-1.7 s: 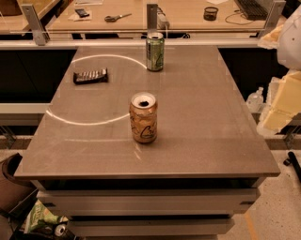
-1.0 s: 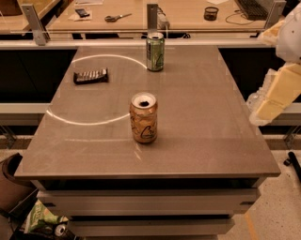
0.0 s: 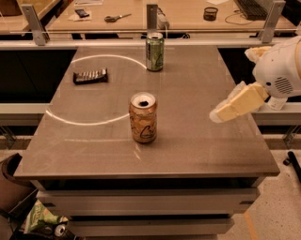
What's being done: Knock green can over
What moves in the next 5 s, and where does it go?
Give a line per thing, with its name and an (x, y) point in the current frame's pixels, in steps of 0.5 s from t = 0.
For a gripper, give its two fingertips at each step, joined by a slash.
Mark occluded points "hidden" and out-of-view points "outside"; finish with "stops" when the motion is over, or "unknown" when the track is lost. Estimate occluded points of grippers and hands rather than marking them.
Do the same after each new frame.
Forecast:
robot gripper: (213, 117)/(246, 53) (203, 99)/(245, 45) (200, 86)/(246, 39) (195, 77)/(240, 33) (180, 72)/(223, 29) (167, 69)/(209, 29) (160, 67)/(200, 31) (156, 65)/(194, 33) (154, 63)/(190, 34) (152, 61)/(186, 34) (149, 60)/(182, 37)

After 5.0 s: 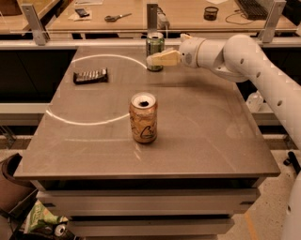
green can: (155, 52) (155, 52) (153, 53) (150, 54) (148, 54) (147, 54) (153, 54) (163, 54) (171, 53) (176, 52) (182, 51)
robot gripper: (149, 60)/(182, 37) (142, 63)/(175, 39) (140, 62)/(166, 42) (140, 60)/(157, 45) (140, 57)/(148, 48) (140, 57)/(147, 48) (146, 56)/(152, 47) (155, 55)/(162, 47) (162, 55)/(168, 47) (167, 54)/(172, 46) (172, 54)/(177, 46)

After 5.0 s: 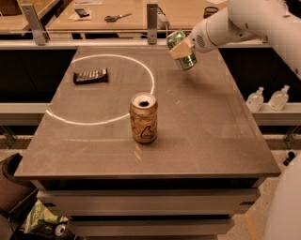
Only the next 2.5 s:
green can: (182, 51) (180, 58) (180, 65) (177, 66) stops
robot gripper: (172, 54)/(177, 46) (170, 64)/(176, 55) (171, 72)/(177, 62) (168, 73)/(175, 63) stops

